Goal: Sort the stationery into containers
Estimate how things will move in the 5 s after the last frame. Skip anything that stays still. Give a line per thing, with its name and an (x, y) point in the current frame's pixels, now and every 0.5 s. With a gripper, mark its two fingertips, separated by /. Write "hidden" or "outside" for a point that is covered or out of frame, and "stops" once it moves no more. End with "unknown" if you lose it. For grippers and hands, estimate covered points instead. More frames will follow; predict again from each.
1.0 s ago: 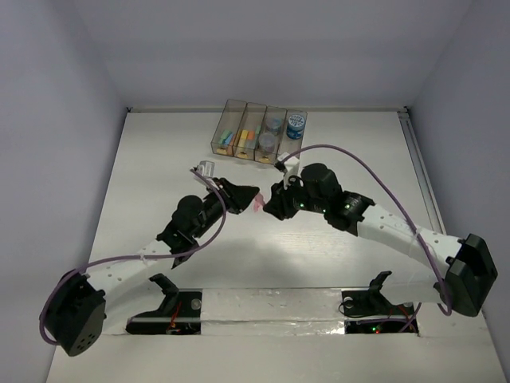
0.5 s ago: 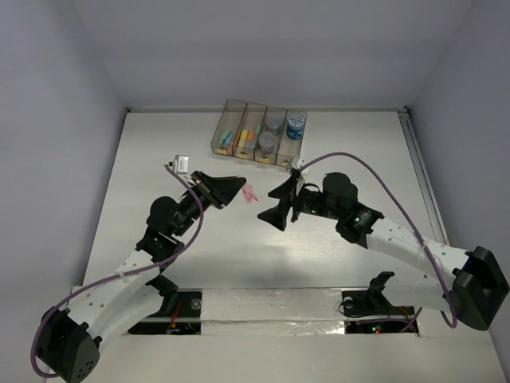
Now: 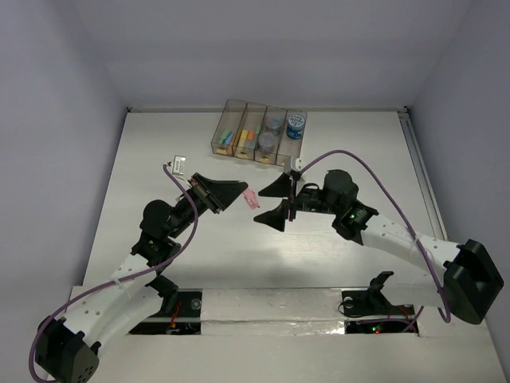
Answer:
pink highlighter: (249, 196) (249, 196) (247, 198) (247, 197) (247, 197) (245, 196) (245, 197) (246, 197) (247, 194) (249, 176) (247, 148)
robot's left gripper: (244, 181)/(246, 182) (245, 182)/(246, 183) (244, 181)/(245, 182) (242, 179)/(244, 180) (243, 180)/(245, 181) (242, 180)/(244, 182) (245, 184)/(247, 185) (246, 186)/(248, 187) (248, 186)/(251, 187) (247, 178)/(249, 179) (213, 177)/(234, 179)
robot's right gripper: (253, 218)/(257, 195) (250, 213)/(250, 203) (250, 213)/(250, 210) (250, 216)/(250, 214) (250, 218)/(251, 216) (247, 216)/(248, 215) (245, 209)/(246, 207) (246, 208)/(246, 207) (248, 206)/(249, 205) (249, 198)/(249, 197) (250, 169)/(251, 167)

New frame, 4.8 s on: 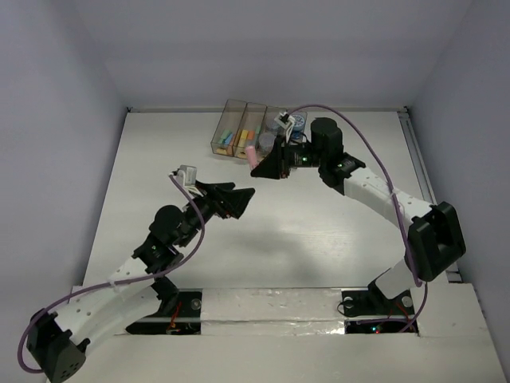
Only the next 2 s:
pink highlighter: (252, 159) (239, 132) (232, 112) hidden (235, 126)
robot's left gripper: (233, 182)/(253, 187) (190, 177)/(213, 179) (172, 185)/(201, 186) (171, 182)/(201, 183) (178, 177)/(208, 179)
robot's right gripper: (250, 174)/(251, 173) (237, 145)/(239, 144) (226, 121)/(228, 121) (222, 125)/(235, 126) (251, 132)/(252, 132)

